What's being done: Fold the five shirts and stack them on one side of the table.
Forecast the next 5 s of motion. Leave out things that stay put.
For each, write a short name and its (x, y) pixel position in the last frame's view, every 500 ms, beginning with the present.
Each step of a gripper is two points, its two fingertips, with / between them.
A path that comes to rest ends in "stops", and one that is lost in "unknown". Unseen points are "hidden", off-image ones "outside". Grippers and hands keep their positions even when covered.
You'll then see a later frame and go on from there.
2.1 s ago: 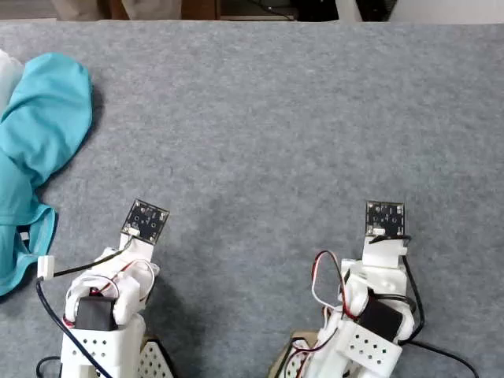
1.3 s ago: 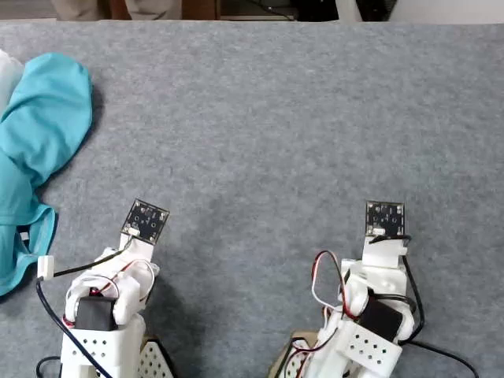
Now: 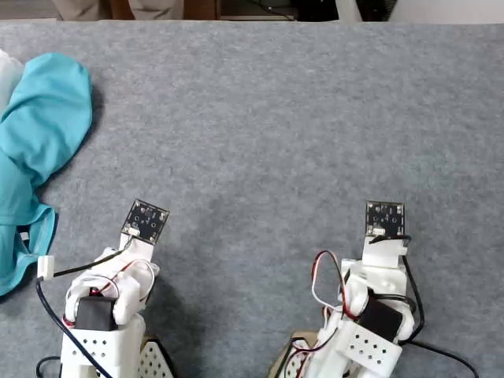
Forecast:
left gripper: (139, 263)/(131, 260) (139, 263)/(131, 260) (128, 250)/(120, 247) (103, 216)/(94, 216) (81, 235)/(72, 236) (68, 240)/(59, 243) (66, 238)/(55, 241) (56, 227)/(39, 233) (52, 213)/(26, 223) stops

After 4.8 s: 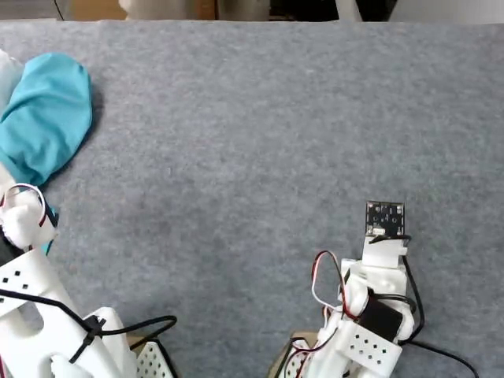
left gripper: (51, 210)/(24, 220) (51, 210)/(24, 220) (51, 209)/(24, 220) (51, 208)/(24, 219) (50, 198)/(20, 211) (48, 187)/(17, 202) (48, 177)/(14, 190) (49, 169)/(12, 178) (41, 167)/(6, 173) outside outside

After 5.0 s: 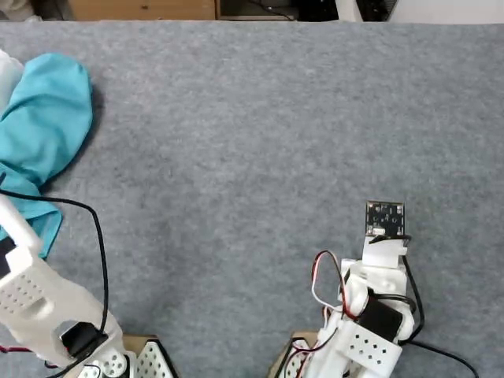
teal shirt: (33, 156) (33, 156) (36, 156) (62, 158) (156, 201) (139, 191) (147, 197) (154, 202) (158, 205) stops
royal blue shirt: hidden hidden hidden hidden (124, 197) (109, 192) (117, 196) (124, 199) (130, 202) stops
left gripper: outside outside (5, 169)/(0, 172) (58, 157)/(51, 158) (154, 198)/(146, 196) (120, 181)/(111, 181) (103, 176)/(84, 182) (87, 170)/(57, 183) (80, 169)/(48, 184) (87, 175)/(67, 187) (90, 176)/(81, 183)
right gripper: (368, 265)/(376, 266) (368, 265)/(376, 266) (368, 265)/(376, 266) (368, 265)/(376, 266) (368, 265)/(376, 266) (363, 246)/(378, 248) (316, 211)/(337, 208) (269, 176)/(296, 167) (223, 151)/(252, 142) (182, 143)/(203, 139) (185, 140)/(196, 139)

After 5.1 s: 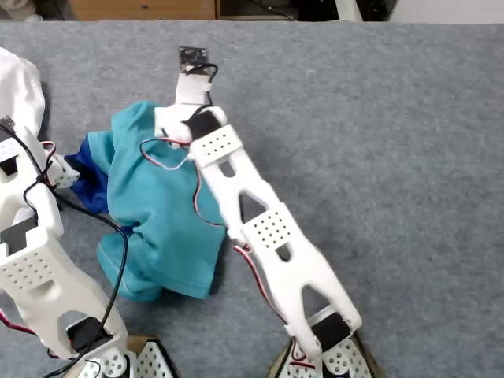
teal shirt: (160, 204) (162, 202) (178, 200) (192, 199) (192, 199) (203, 195) (251, 172) (300, 149) (326, 146) (321, 154) (317, 156)
royal blue shirt: (131, 202) (133, 202) (140, 202) (145, 202) (146, 202) (147, 203) (151, 205) (154, 206) stops
left gripper: (91, 176)/(83, 182) (91, 176)/(83, 182) (91, 174)/(85, 180) (92, 172)/(86, 179) (93, 172)/(87, 178) (94, 172)/(88, 178) (94, 171)/(88, 178) (95, 171)/(89, 177) (97, 171)/(89, 179) (122, 158)/(99, 171) (140, 155)/(123, 165)
right gripper: (188, 139)/(196, 139) (212, 134)/(220, 135) (270, 95)/(287, 97) (306, 72)/(329, 75) (255, 114)/(273, 115) (227, 143)/(241, 142) (294, 118)/(305, 119) (361, 93)/(370, 96) (403, 89)/(411, 93) (386, 105)/(394, 108) (360, 119)/(368, 122)

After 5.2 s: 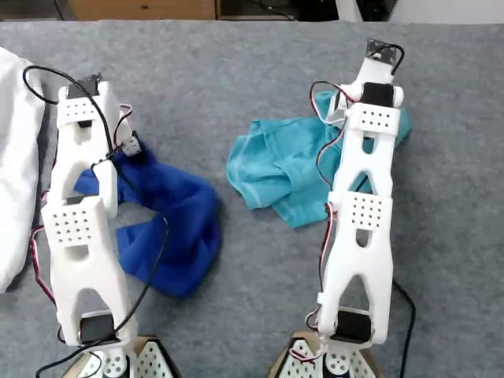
teal shirt: (317, 155) (317, 155) (317, 155) (316, 155) (306, 145) (289, 128) (295, 128) (300, 130) (302, 132) (301, 138) (303, 150)
royal blue shirt: (153, 209) (72, 176) (59, 190) (59, 194) (59, 194) (59, 194) (59, 194) (52, 187) (16, 176) (19, 197) (20, 198)
left gripper: (143, 160)/(135, 165) (4, 161)/(0, 166) outside outside outside (100, 162)/(65, 180) (113, 202)/(99, 207) (69, 189)/(62, 194) outside outside outside
right gripper: (355, 124)/(363, 126) (355, 122)/(363, 124) (355, 123)/(363, 125) (350, 119)/(358, 121) (334, 101)/(342, 102) (313, 76)/(321, 76) (328, 74)/(335, 75) (337, 74)/(345, 75) (343, 79)/(351, 79) (346, 87)/(354, 85) (352, 103)/(360, 100)

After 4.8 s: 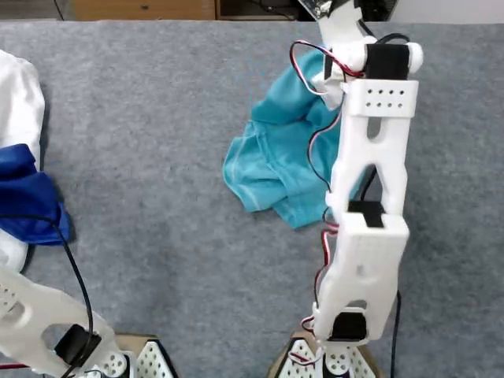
teal shirt: (301, 146) (306, 155) (317, 164) stops
left gripper: outside outside (211, 109)/(170, 124) (268, 125)/(235, 138) (273, 109)/(243, 134) (260, 123)/(248, 133) (260, 128)/(253, 134) (268, 118)/(257, 128) (273, 132)/(264, 139) (270, 131)/(261, 140) (281, 124)/(262, 147)
right gripper: (348, 95)/(356, 92) (359, 115)/(367, 112) (400, 135)/(408, 134) (381, 160)/(389, 160) stops

